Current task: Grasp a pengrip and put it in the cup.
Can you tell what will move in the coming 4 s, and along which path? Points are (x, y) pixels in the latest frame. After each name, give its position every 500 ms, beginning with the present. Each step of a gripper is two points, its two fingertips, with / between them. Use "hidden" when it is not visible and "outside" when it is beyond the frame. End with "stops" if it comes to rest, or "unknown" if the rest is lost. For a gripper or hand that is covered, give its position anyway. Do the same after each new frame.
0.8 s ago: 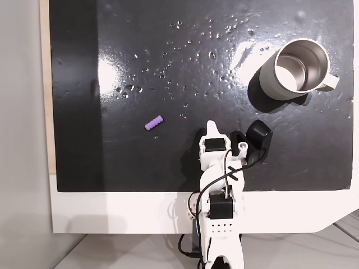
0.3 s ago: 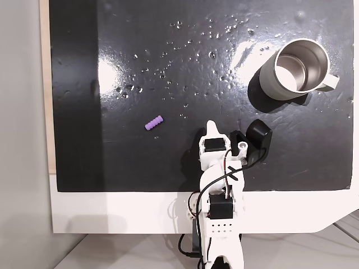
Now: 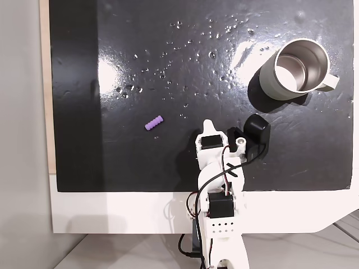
gripper: (211, 120)/(211, 120) (199, 107)/(199, 107) (170, 114)/(167, 104) (166, 120)/(160, 102) (159, 134)/(150, 116) (162, 131)/(162, 131) (188, 110)/(188, 109) (277, 82)/(277, 81) (312, 60)/(312, 59)

